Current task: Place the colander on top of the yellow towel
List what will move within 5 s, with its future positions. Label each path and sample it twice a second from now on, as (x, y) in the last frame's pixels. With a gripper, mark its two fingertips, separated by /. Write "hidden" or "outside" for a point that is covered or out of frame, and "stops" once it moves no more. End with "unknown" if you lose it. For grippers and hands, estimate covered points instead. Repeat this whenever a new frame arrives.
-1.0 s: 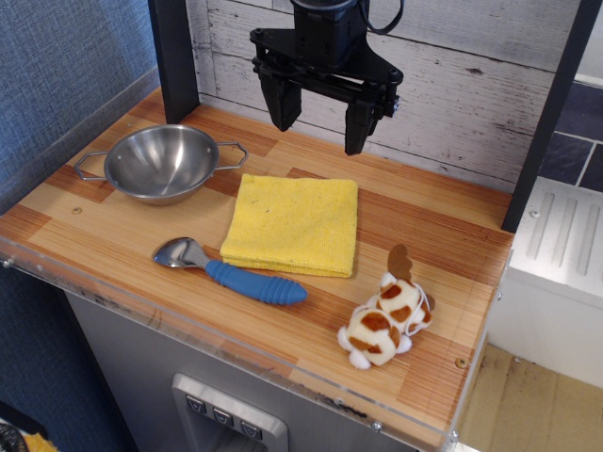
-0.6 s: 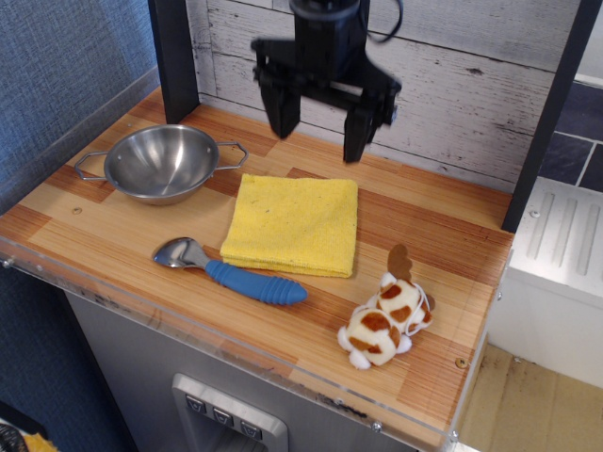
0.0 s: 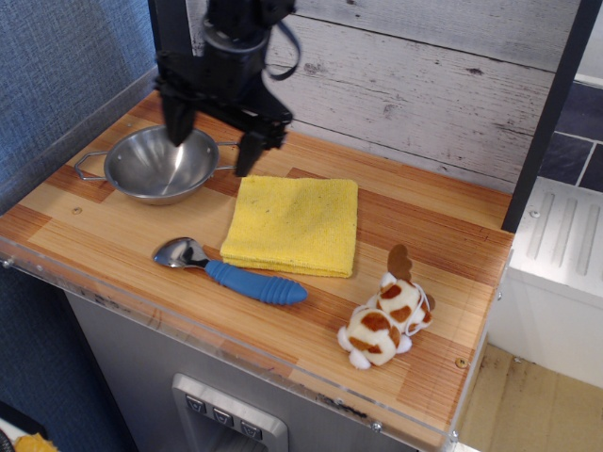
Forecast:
steel two-handled colander: (161, 164) (161, 164) (161, 164) (161, 165) (159, 165) (141, 165) (136, 137) (155, 91) (253, 105) (271, 158) (279, 184)
black robot gripper: (177, 145)/(241, 176) (150, 159)/(209, 196) (157, 189)/(211, 228) (154, 182)/(203, 218) (161, 192)/(188, 214) (165, 194)/(180, 210) (167, 166)/(182, 182) (191, 121)/(206, 138) (281, 141)/(295, 159) (292, 194)/(305, 213) (294, 217)/(306, 236)

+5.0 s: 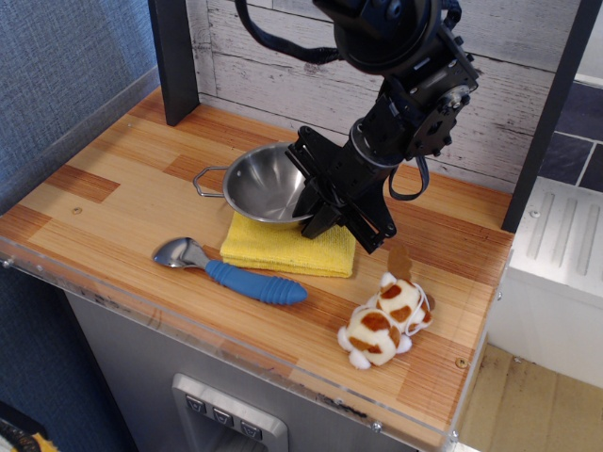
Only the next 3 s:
black robot gripper: (294, 217)/(306, 236) (290, 215)/(306, 239) (287, 189)/(313, 227) (284, 163)/(321, 214) (282, 146)/(325, 206) stops

